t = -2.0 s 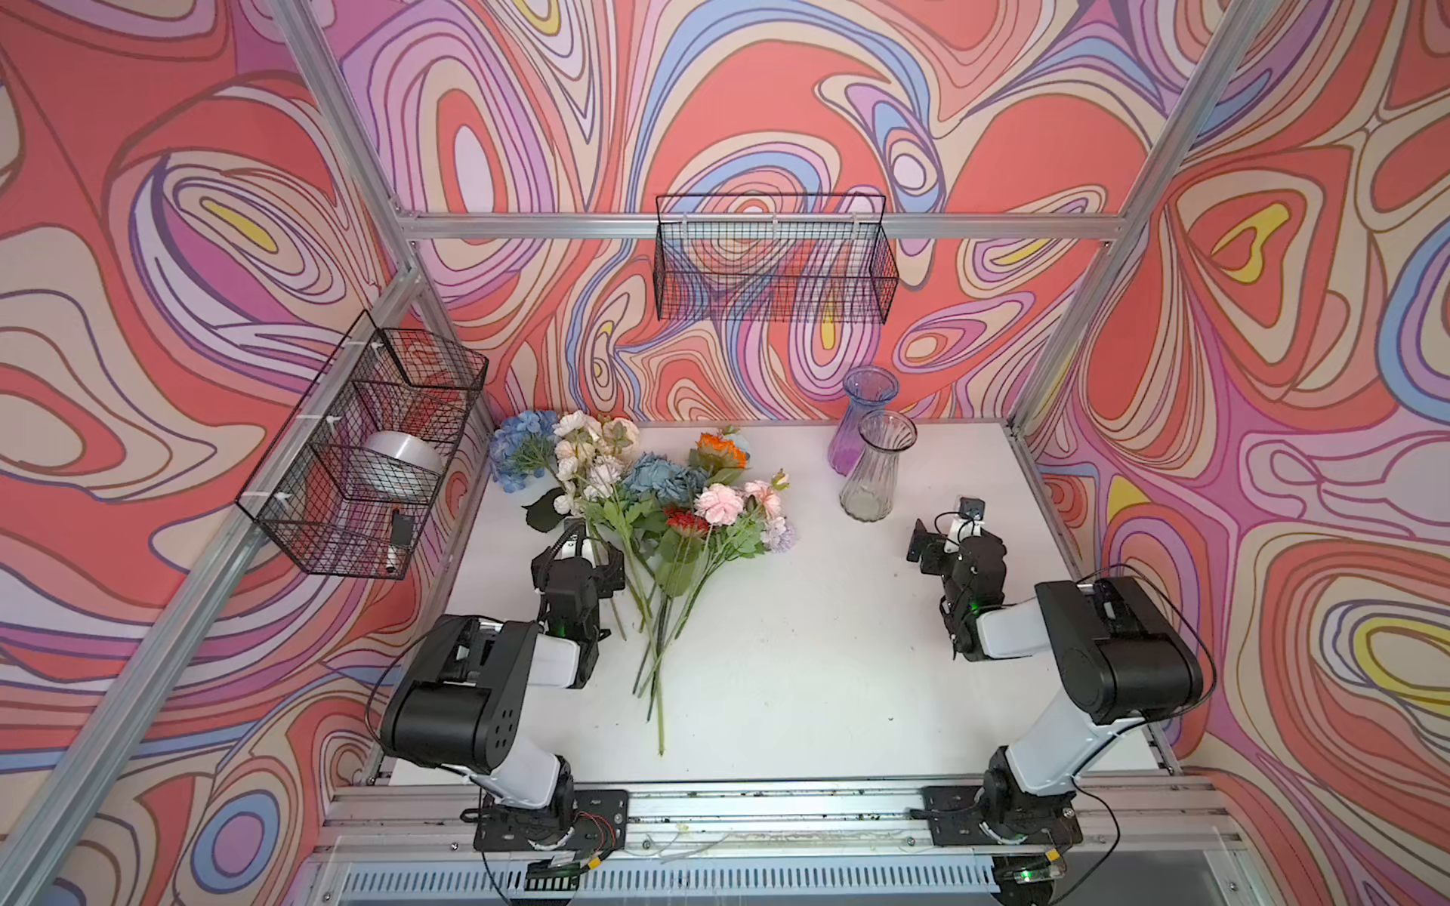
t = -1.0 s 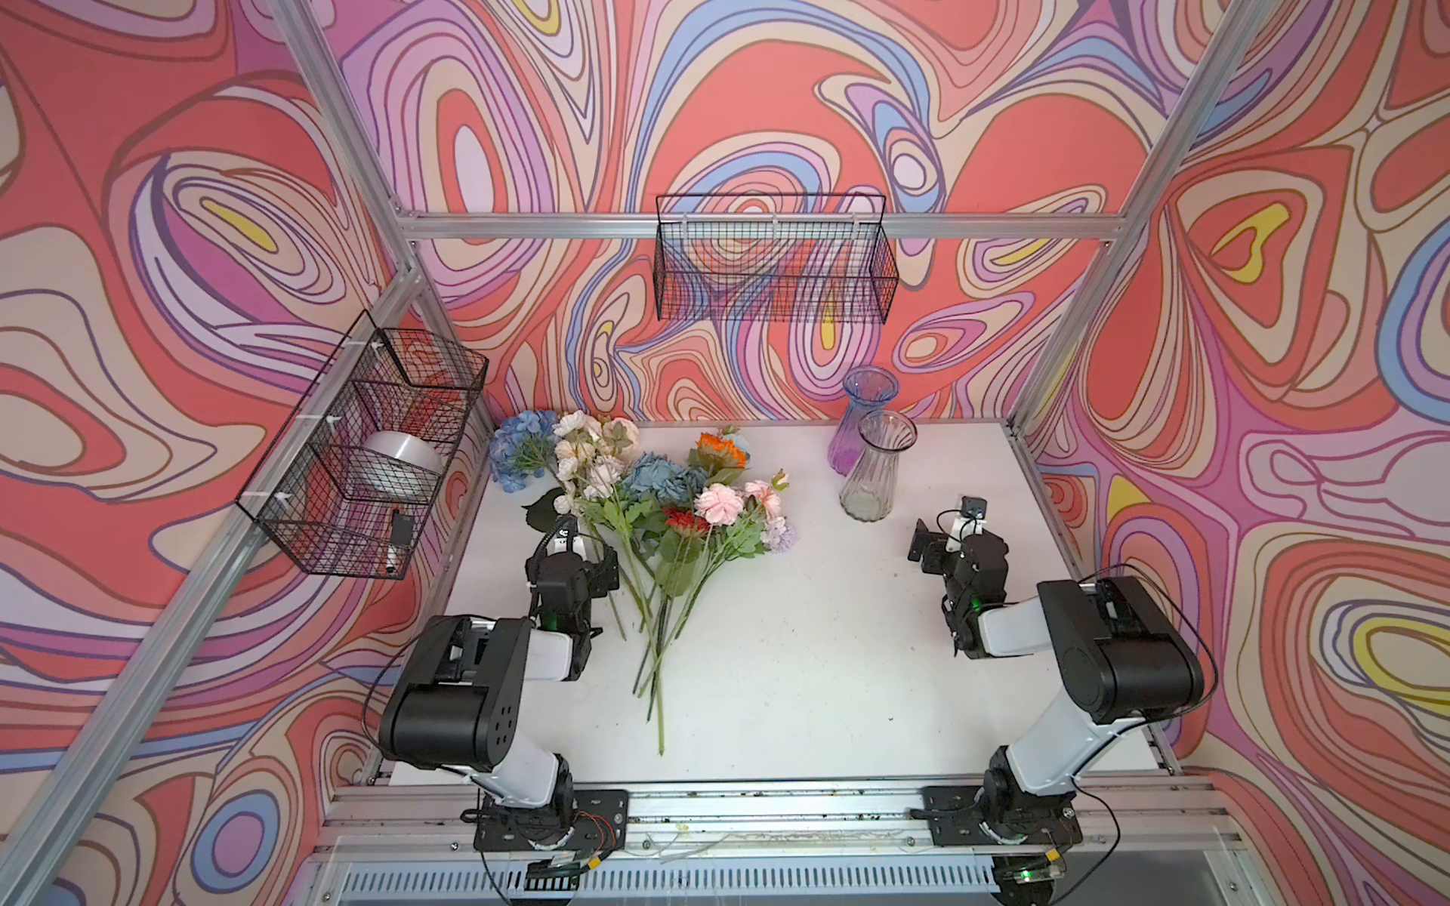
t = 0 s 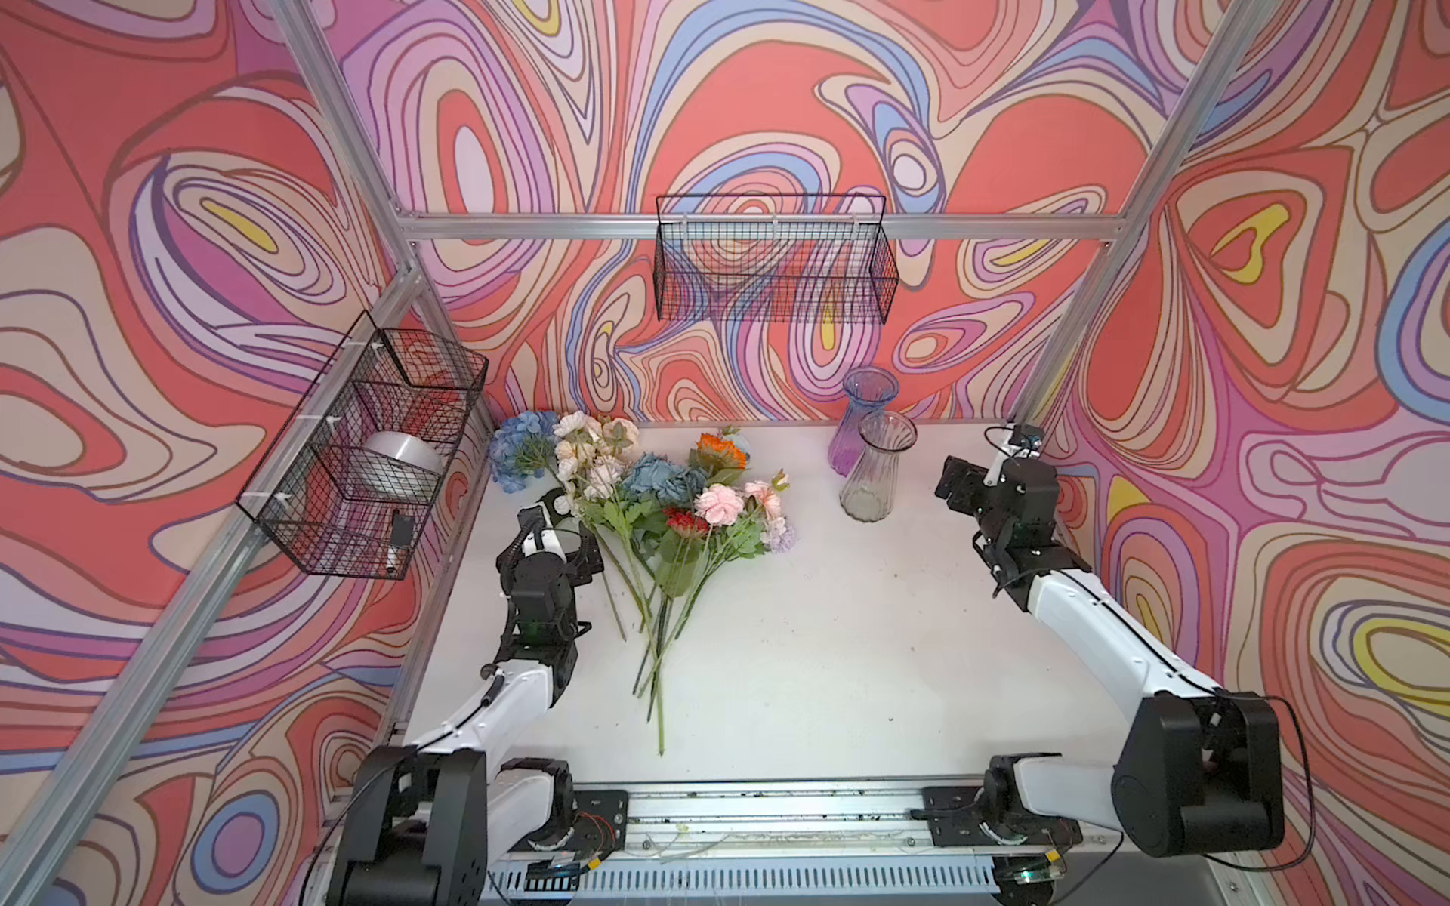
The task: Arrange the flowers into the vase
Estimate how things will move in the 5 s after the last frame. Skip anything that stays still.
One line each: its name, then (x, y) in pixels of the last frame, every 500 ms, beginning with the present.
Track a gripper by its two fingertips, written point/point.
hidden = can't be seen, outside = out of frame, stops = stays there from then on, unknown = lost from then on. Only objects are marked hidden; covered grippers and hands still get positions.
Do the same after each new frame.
clear ribbed glass vase: (874, 467) (874, 467) (874, 467) (881, 477) (883, 502) (863, 528) (843, 555) stops
robot's left gripper: (521, 538)/(581, 524) (606, 479)/(665, 483) (622, 490)/(679, 495) (620, 492)/(677, 497) (623, 494)/(678, 495) (650, 507)/(701, 507) (673, 548)/(710, 552) (672, 557)/(699, 560) (684, 567)/(703, 570) (699, 552)/(712, 554) (713, 544)/(716, 544)
robot's right gripper: (949, 459)/(998, 475) (910, 426)/(939, 438) (903, 438)/(914, 442) (904, 440)/(909, 443) (919, 489)/(924, 491) (883, 522)/(887, 524) (862, 506)/(882, 514) (868, 482)/(908, 495) (903, 466)/(961, 482) stops

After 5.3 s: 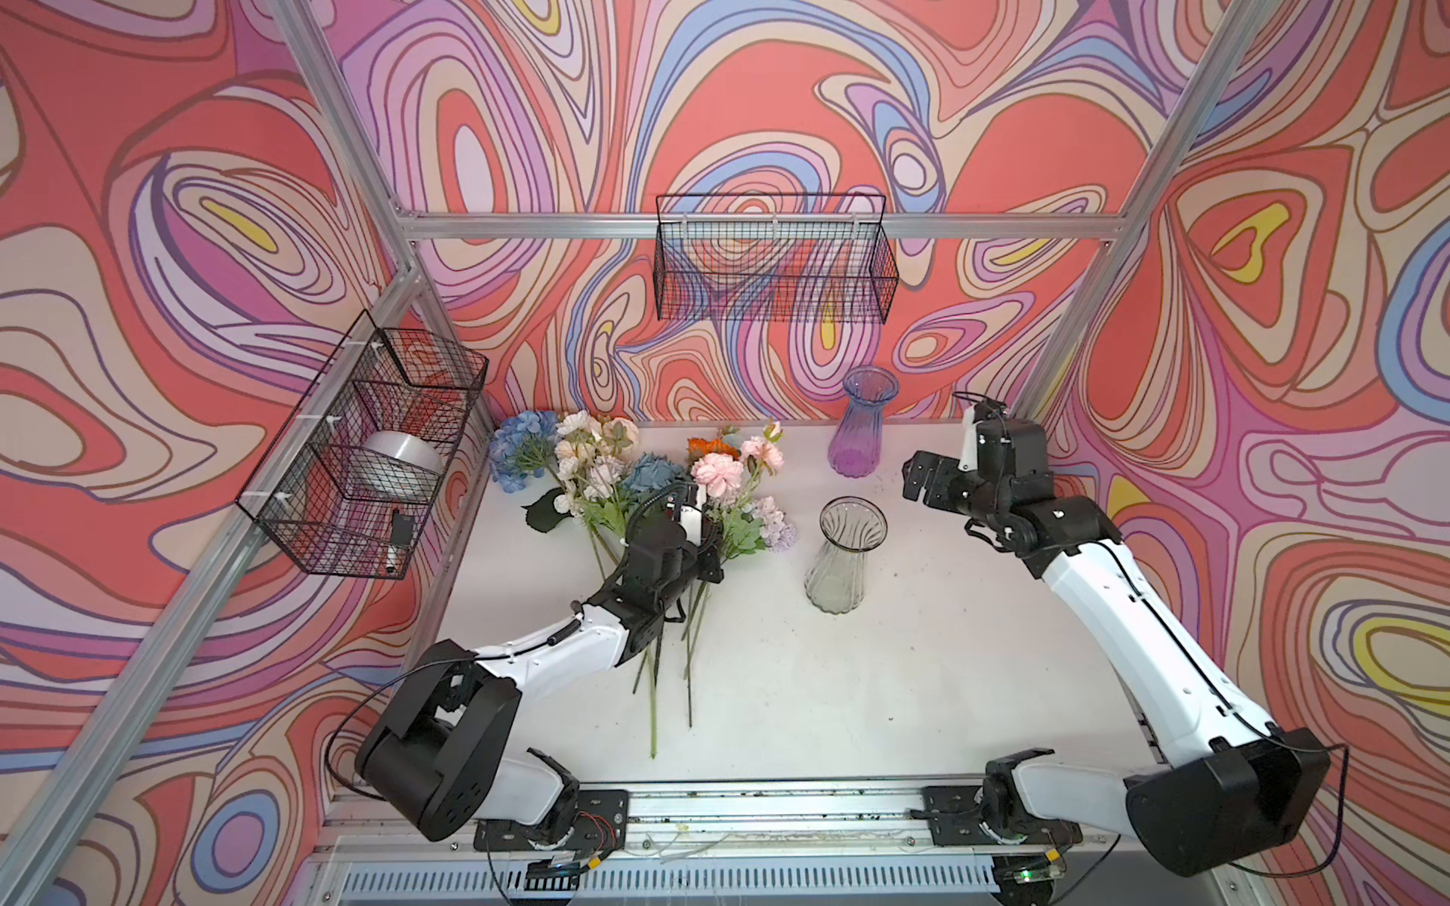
pink peony stem: (727, 496) (723, 473) (723, 465) (714, 461) (705, 457) (718, 458) (734, 412) (832, 385) (904, 371) (873, 417) (861, 432)
robot's left gripper: (719, 526)/(722, 527) (717, 500)/(719, 501) (729, 497)/(731, 497) (707, 476)/(709, 476) (706, 493)/(708, 493) (688, 494)/(720, 491) (662, 512)/(708, 506) (681, 544)/(725, 536) (733, 525)/(779, 528) stops
robot's right gripper: (905, 467)/(964, 481) (886, 458)/(929, 460) (807, 490)/(833, 482) (716, 549)/(739, 540) (704, 533)/(713, 529) (706, 529)/(708, 529) (740, 489)/(743, 488) (824, 404)/(827, 403) (882, 433)/(886, 433) (852, 490)/(855, 490) (841, 508)/(844, 507)

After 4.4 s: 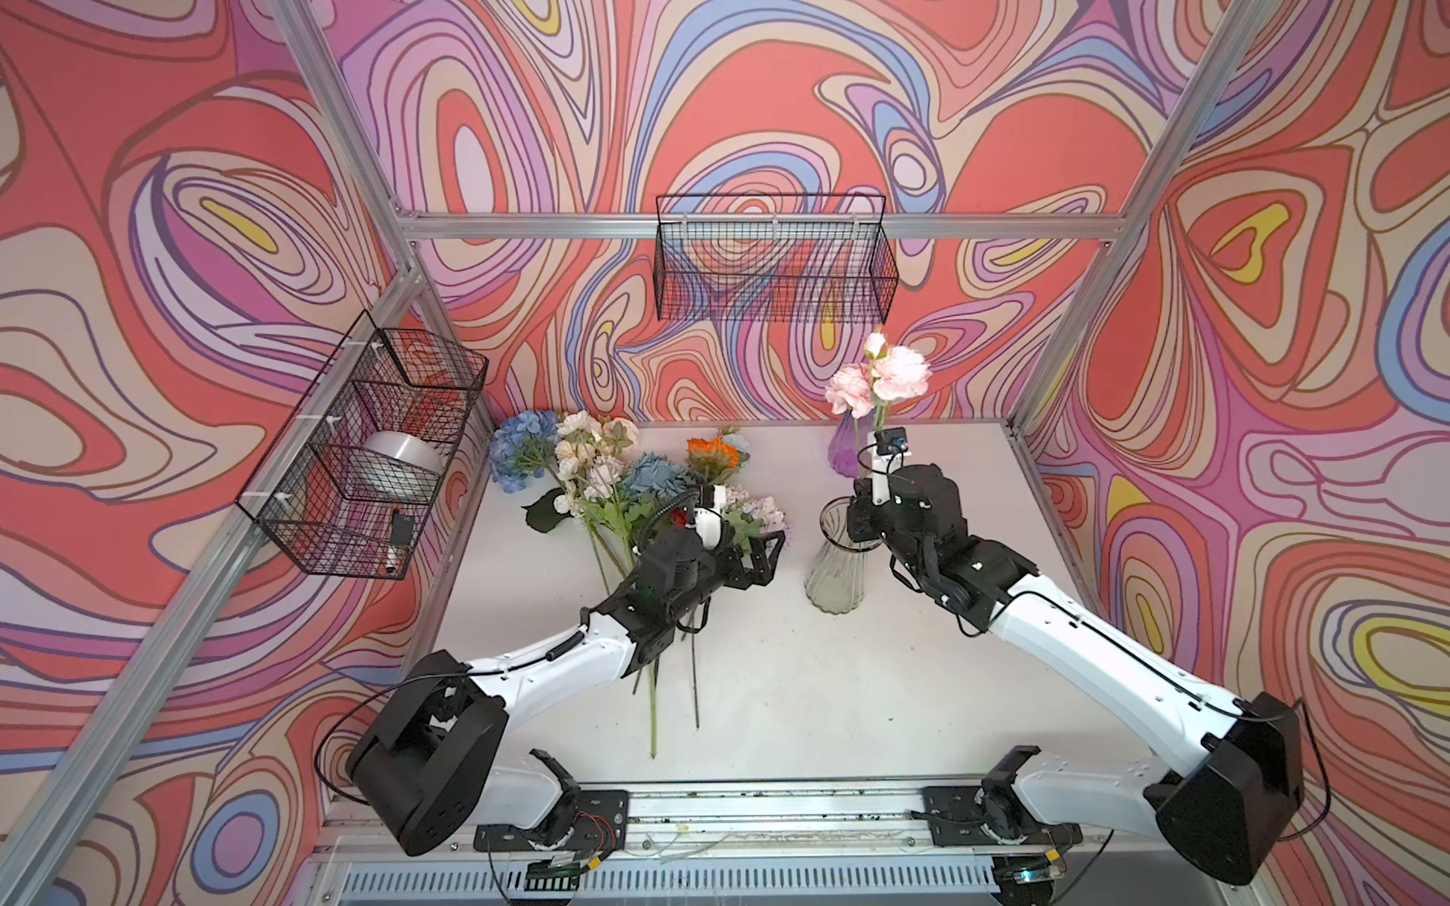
pink peony stem: (874, 414) (863, 430) (851, 445) (841, 460) stops
orange sunflower: (707, 510) (707, 510) (707, 510) (707, 510) (707, 510) (707, 510) (707, 509) (704, 500) (703, 456) (716, 442) (737, 441)
robot's left gripper: (736, 530)/(783, 535) (734, 530)/(782, 536) (734, 530)/(782, 536) (710, 519)/(762, 522) (666, 550)/(710, 549) (669, 617)/(698, 616) (693, 624)/(708, 623) (705, 611)/(708, 611) (706, 571)/(709, 571) (736, 562)/(738, 563) (714, 553)/(754, 564)
robot's right gripper: (857, 483)/(860, 482) (842, 507)/(845, 507) (831, 507)/(850, 505) (846, 522)/(884, 517) (815, 556)/(842, 547) (759, 560)/(784, 556) (756, 555)/(781, 551) (757, 554)/(783, 549) (731, 524)/(755, 518) (702, 525)/(712, 522) (708, 526)/(710, 525)

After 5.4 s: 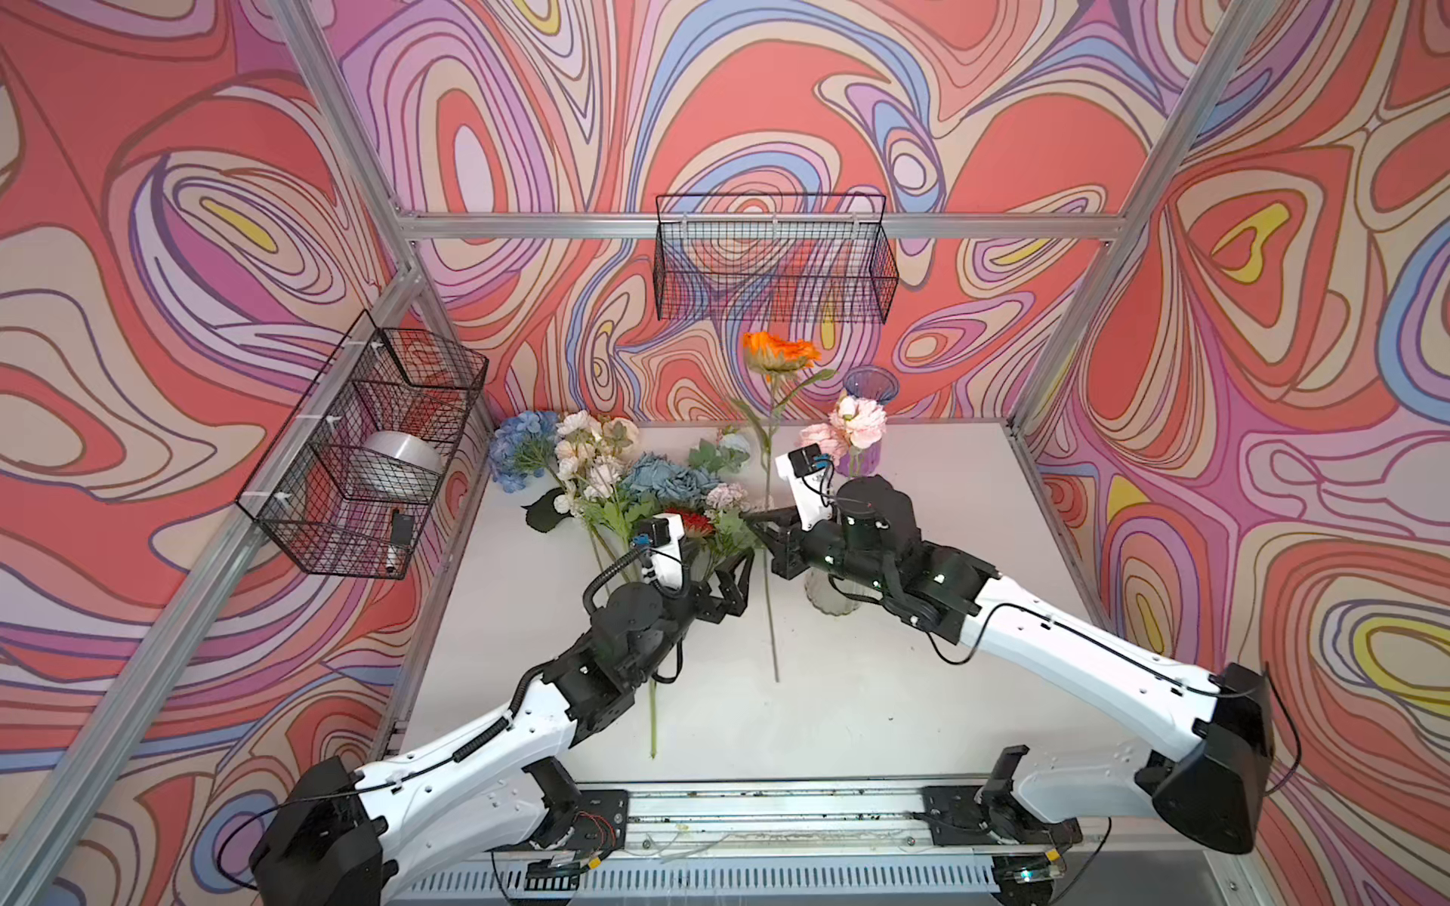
orange sunflower: (773, 430) (976, 361) (980, 328) (938, 356) (930, 401) (905, 424) (879, 420) stops
robot's left gripper: (698, 542)/(750, 549) (721, 532)/(774, 536) (730, 539)/(783, 544) (728, 541)/(780, 546) (728, 540)/(780, 546) (727, 540)/(779, 545) (712, 532)/(765, 534) (658, 526)/(711, 518) (617, 591)/(666, 573) (615, 621)/(642, 610) (636, 616)/(655, 608)
robot's right gripper: (749, 520)/(751, 519) (892, 454)/(895, 453) (894, 406)/(897, 406) (904, 415)/(907, 415) (872, 475)/(875, 475) (858, 494)/(868, 495) (854, 507)/(883, 508) (861, 521)/(890, 518) (797, 548)/(821, 540) (768, 545)/(792, 537) (769, 542)/(794, 534)

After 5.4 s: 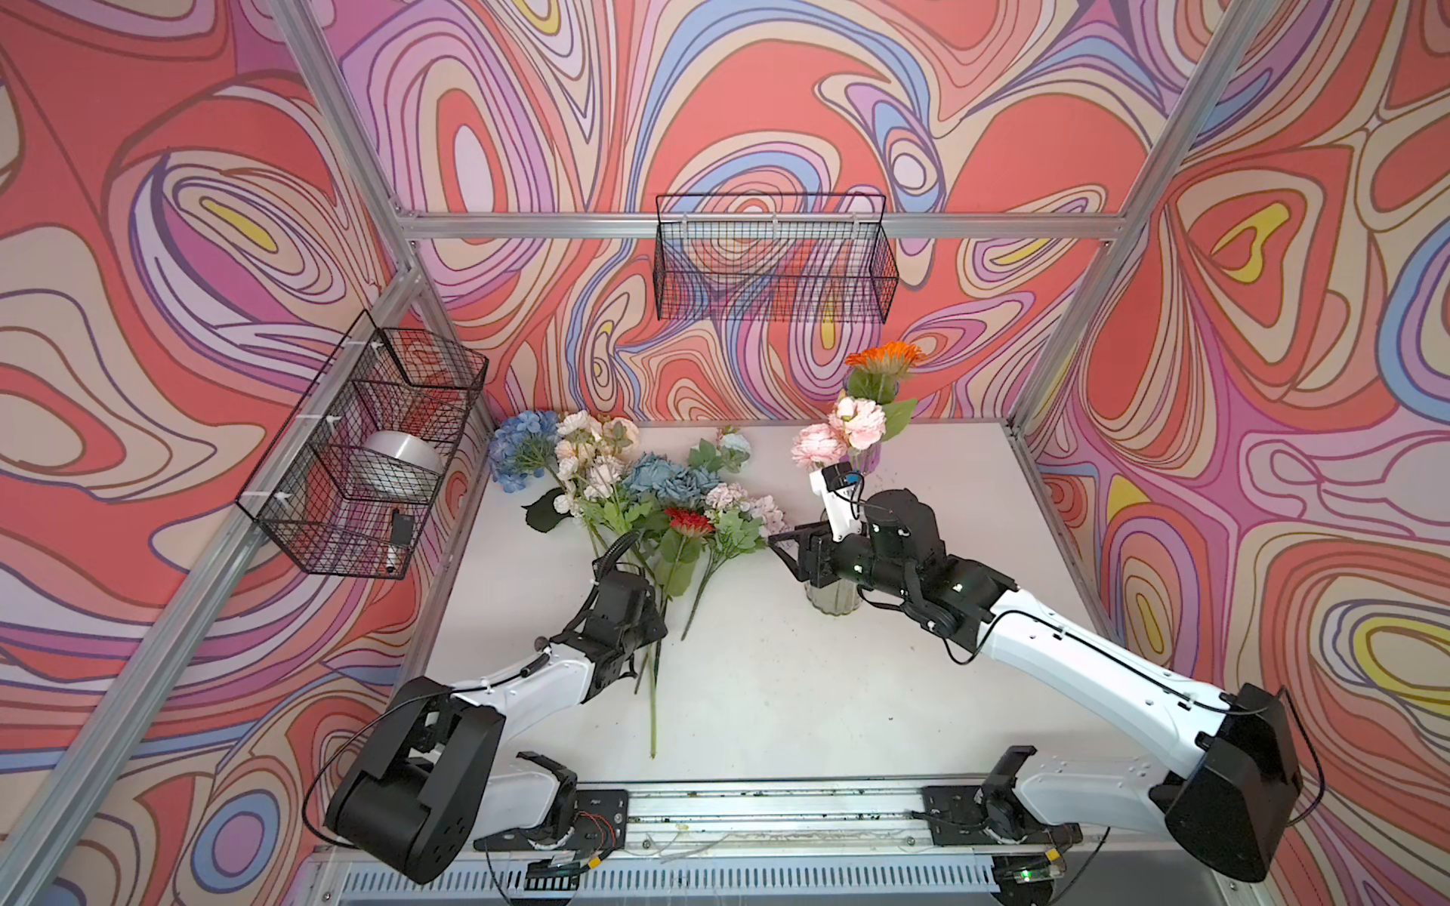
white poppy stem: (612, 516) (608, 514) (584, 476) (635, 406) (766, 369) (801, 369) (818, 365) (916, 334) (1071, 283) (965, 310) (922, 340)
robot's left gripper: (642, 615)/(652, 610) (645, 612)/(648, 611) (636, 571)/(639, 569) (686, 520)/(690, 520) (761, 523)/(765, 525) (778, 530)/(781, 533) (745, 505)/(802, 542) (692, 512)/(752, 526) (696, 520)/(754, 530) stops
robot's right gripper: (770, 540)/(795, 532) (769, 534)/(795, 525) (769, 534)/(794, 525) (763, 516)/(787, 504) (768, 509)/(792, 494) (762, 504)/(768, 500) (766, 502)/(768, 501) (851, 491)/(855, 489) (962, 447)/(967, 447) (931, 441)/(936, 440) (896, 460)/(900, 459)

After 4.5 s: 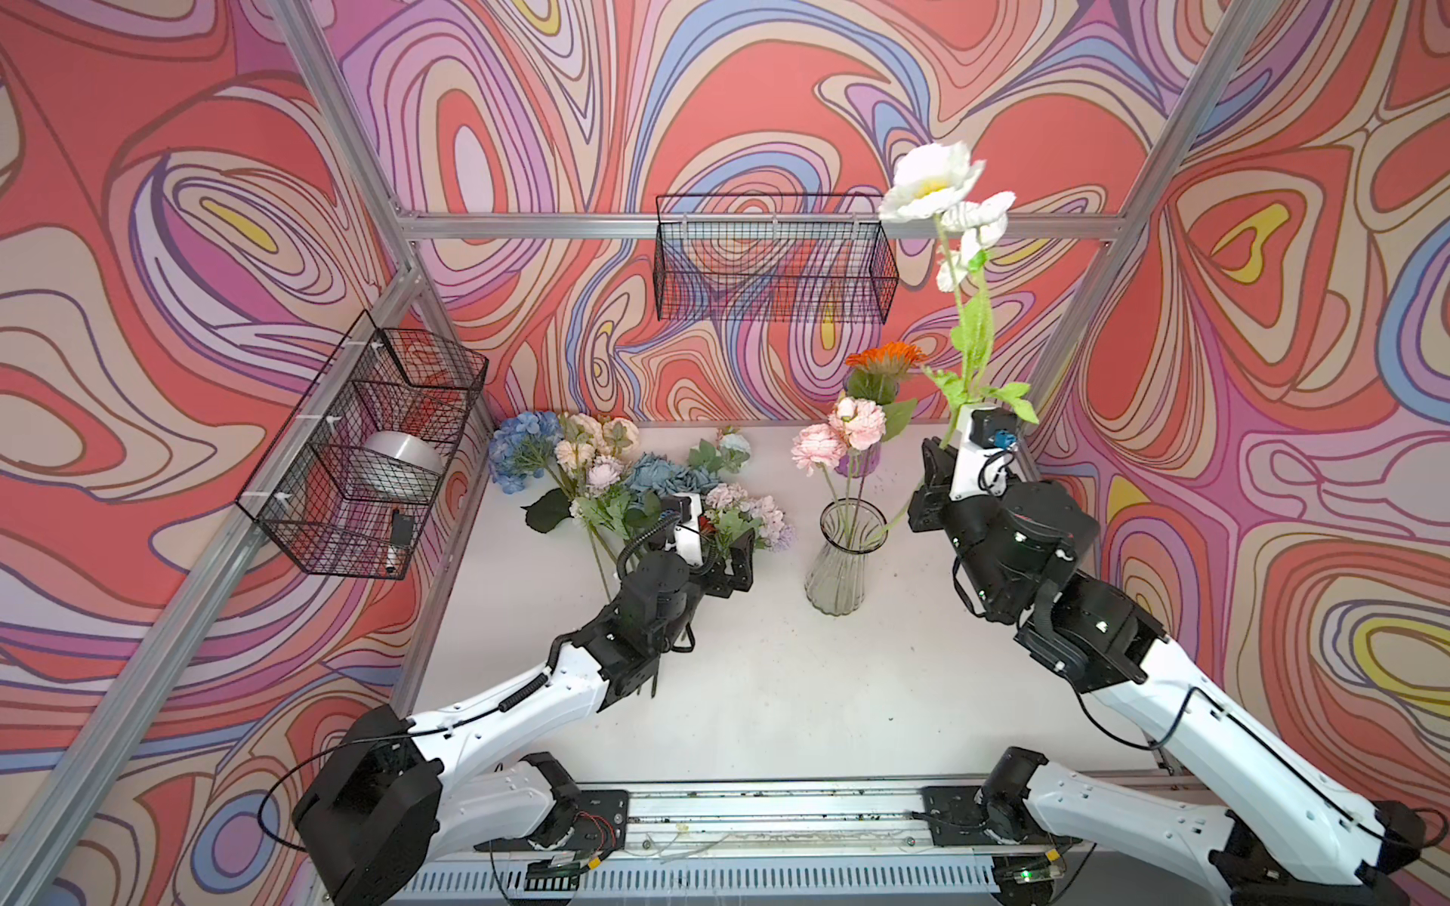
white poppy stem: (956, 313) (920, 342) (893, 371) (877, 388) (888, 390) stops
robot's left gripper: (694, 523)/(752, 531) (691, 526)/(749, 532) (687, 529)/(744, 535) (684, 531)/(741, 536) (676, 529)/(732, 530) (649, 540)/(700, 530) (590, 549)/(636, 525) (567, 607)/(600, 579) (594, 605)/(616, 588) (612, 593)/(614, 591) (614, 570)/(617, 568)
robot's right gripper: (926, 443)/(931, 442) (896, 460)/(901, 460) (877, 472)/(881, 472) (852, 490)/(867, 490) (844, 492)/(890, 491) (862, 501)/(913, 498) (826, 539)/(858, 527) (741, 553)/(769, 539) stops

